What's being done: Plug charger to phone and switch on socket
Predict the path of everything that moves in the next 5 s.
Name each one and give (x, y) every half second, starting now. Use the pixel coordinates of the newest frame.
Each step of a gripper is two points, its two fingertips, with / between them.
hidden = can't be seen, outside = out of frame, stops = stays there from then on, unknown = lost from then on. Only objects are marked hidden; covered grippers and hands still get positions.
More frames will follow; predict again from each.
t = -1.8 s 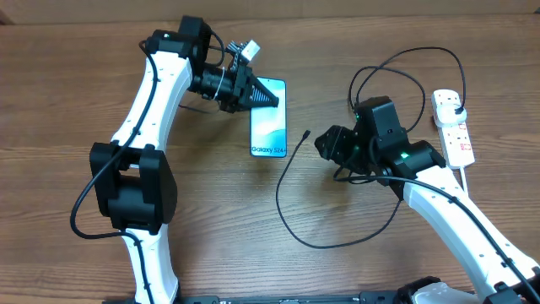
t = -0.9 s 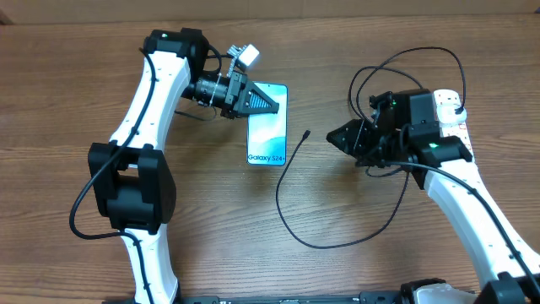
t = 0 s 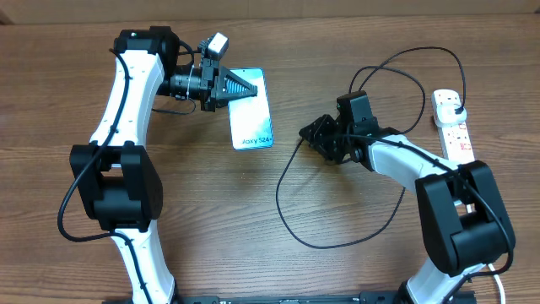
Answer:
Galaxy phone with blue screen: (250, 109) (250, 108) (250, 108) (249, 108) (249, 107) (251, 96) (253, 89) stops
robot's left gripper: (256, 90)/(256, 90) (256, 90)/(256, 90) (256, 90)/(256, 90) (256, 90)/(256, 90) (256, 89)/(256, 89) (257, 78)/(257, 78) (257, 68)/(257, 68) stops
robot's right gripper: (302, 133)/(311, 141) (297, 134)/(304, 141) (300, 138)/(300, 138) (307, 140)/(307, 140) (315, 134)/(315, 134) (301, 153)/(301, 153) (283, 158)/(283, 158) (267, 161)/(267, 161) (265, 155)/(265, 155) (263, 150)/(263, 150) (262, 149)/(262, 149)

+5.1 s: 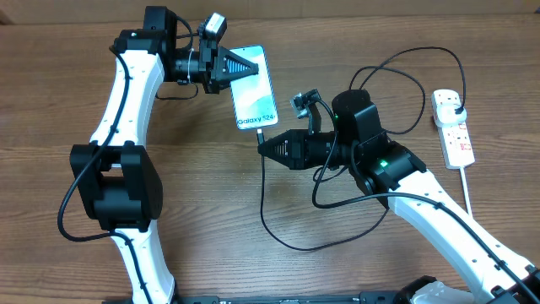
Galaxy phone with blue screen: (253, 87) (253, 87) (253, 87) (253, 87) (255, 88) (258, 90) (262, 93) (255, 106) (243, 115) (237, 130) (231, 140)
black charger cable: (370, 144) (370, 143) (370, 143) (370, 143) (370, 143) (370, 143) (370, 144) (369, 148) (366, 150) (364, 153) (361, 155)
robot's left gripper: (257, 68)/(257, 68) (257, 68)/(257, 68) (257, 68)/(257, 68) (257, 68)/(257, 68) (258, 68)/(258, 68) (259, 68)/(259, 68) (266, 74)/(266, 74) (259, 90)/(260, 90) (248, 102)/(248, 102) (238, 116)/(239, 116) (236, 128)/(236, 128)
robot's right gripper: (262, 149)/(262, 149) (261, 147)/(261, 147) (261, 146)/(261, 146) (262, 143)/(262, 143) (262, 142)/(262, 142) (263, 142)/(263, 142) (268, 150)/(272, 151) (286, 144)/(297, 148) (303, 150)/(319, 156) (309, 152)/(326, 159) (311, 154)/(328, 160)

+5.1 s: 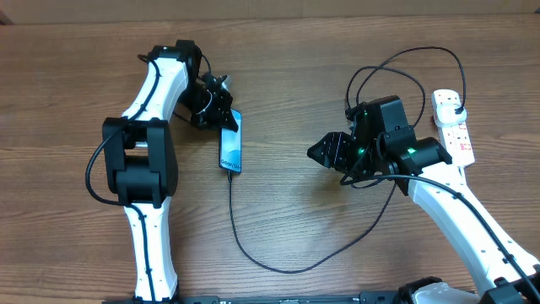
robot's left gripper: (236, 129)/(236, 129) (232, 134)/(237, 132) (227, 137)/(236, 134) (215, 138)/(233, 134) (194, 124)/(214, 120) (173, 65)/(198, 62) (157, 56)/(201, 53) stops
robot's right gripper: (311, 154)/(328, 160) (312, 154)/(329, 160) (312, 154)/(329, 160) (312, 154)/(329, 160) (312, 154)/(329, 160) (351, 144)/(368, 153) (428, 131)/(439, 146) (480, 129)/(480, 129) (482, 120)/(482, 120) stops

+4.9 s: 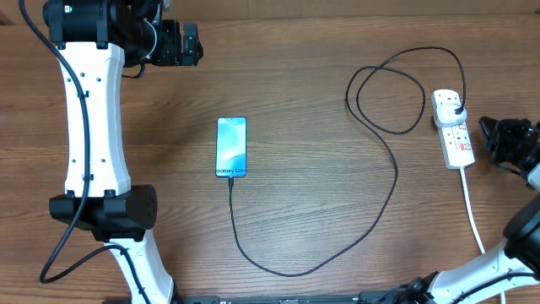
robot's right gripper: (483, 120)/(483, 120) (468, 125)/(468, 125) (466, 124)/(466, 124) (463, 125)/(463, 125) (462, 125)/(462, 125) (462, 127)/(462, 127) (456, 129)/(456, 129) (486, 140)/(486, 140) (500, 96)/(500, 96) (425, 121)/(429, 123) (393, 151)/(433, 164)

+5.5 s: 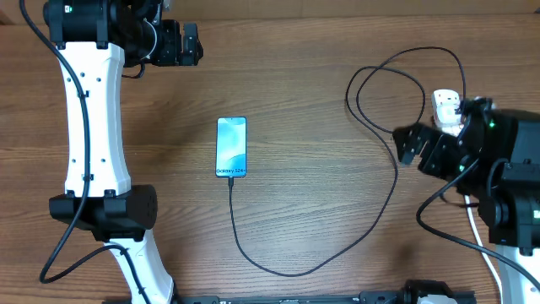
robot's left gripper: (157, 56)/(201, 53) (157, 56)/(201, 53) (157, 56)/(201, 53) (157, 56)/(201, 53) (157, 56)/(201, 53) (157, 56)/(201, 53) (157, 56)/(201, 53) (157, 56)/(201, 53) (157, 56)/(201, 53) (147, 69)/(195, 67) (139, 128)/(191, 128)
robot's right gripper: (399, 130)/(441, 143) (408, 142)/(453, 147) (396, 160)/(439, 160) (392, 167)/(433, 167) stops

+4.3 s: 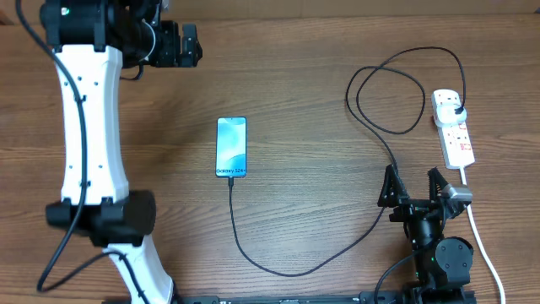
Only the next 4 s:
robot's left gripper: (155, 57)/(200, 54) (136, 102)/(189, 102) (135, 148)/(188, 149) (134, 132)/(188, 141) (140, 154)/(192, 164) (150, 170)/(197, 180) stops

